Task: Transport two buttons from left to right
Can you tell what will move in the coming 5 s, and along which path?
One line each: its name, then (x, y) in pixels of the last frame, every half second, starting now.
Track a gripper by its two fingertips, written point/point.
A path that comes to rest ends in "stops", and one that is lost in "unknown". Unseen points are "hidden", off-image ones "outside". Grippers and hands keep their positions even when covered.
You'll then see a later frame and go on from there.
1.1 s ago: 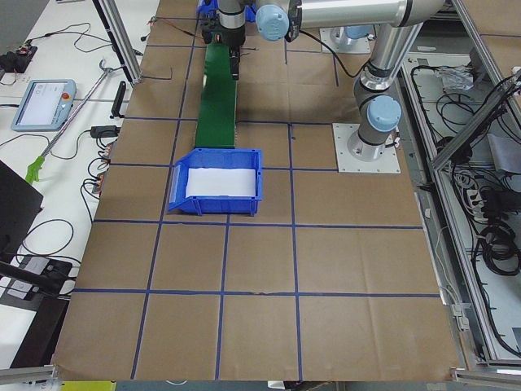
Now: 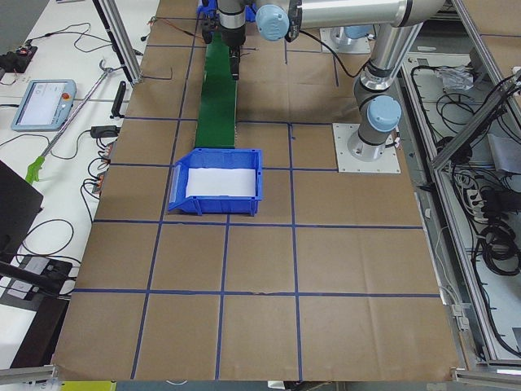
robot's right gripper: (226, 32)/(228, 27) (224, 3)/outside outside outside outside (226, 2)/outside (225, 2)/outside outside outside outside outside

